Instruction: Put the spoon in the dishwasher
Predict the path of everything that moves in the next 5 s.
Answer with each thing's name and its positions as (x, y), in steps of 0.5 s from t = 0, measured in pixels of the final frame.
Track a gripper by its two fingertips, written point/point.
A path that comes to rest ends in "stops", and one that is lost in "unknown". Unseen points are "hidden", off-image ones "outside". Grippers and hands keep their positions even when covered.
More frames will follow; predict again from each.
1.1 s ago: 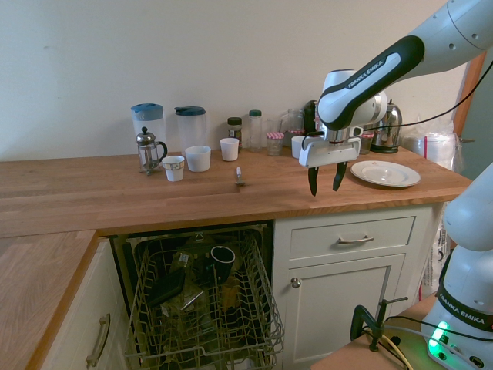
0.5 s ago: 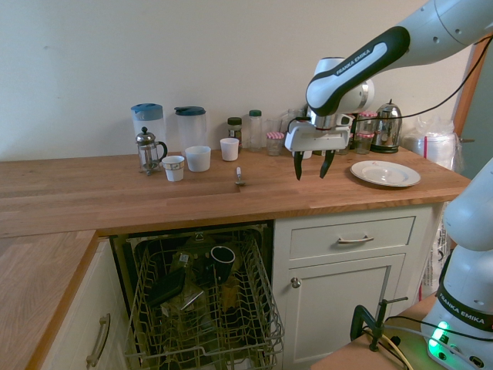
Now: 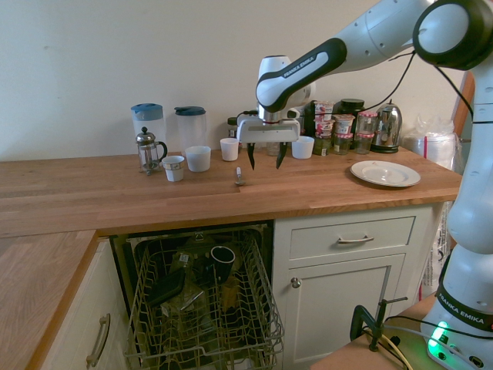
metal spoon with white handle: (240, 177) (240, 177) (240, 177) (240, 177) (240, 177) (240, 176) (242, 176) (244, 175) (246, 181) (249, 208) (252, 234)
robot gripper: (253, 170)/(277, 169) (241, 172)/(264, 172) (229, 175)/(251, 175) (228, 177)/(250, 177) (228, 180)/(249, 179) (230, 179)/(247, 179) (235, 175)/(247, 175) (240, 170)/(247, 170) (245, 174)/(247, 174) (247, 197)/(251, 198) (250, 221)/(254, 222)

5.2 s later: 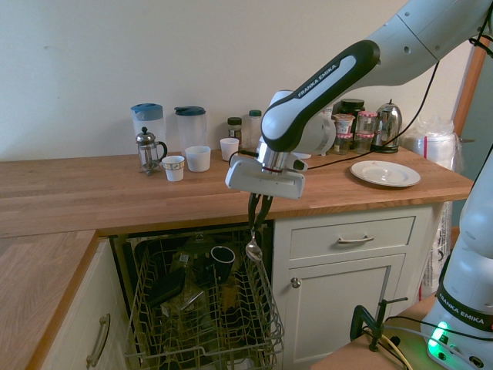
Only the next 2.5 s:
metal spoon with white handle: (253, 245) (240, 282) (235, 307) (231, 316) (229, 318) (228, 326)
robot gripper: (251, 230)/(255, 231) (238, 270)/(242, 270) (233, 297)/(238, 298) (228, 311)/(233, 311) (225, 314)/(232, 314) (219, 309)/(236, 308)

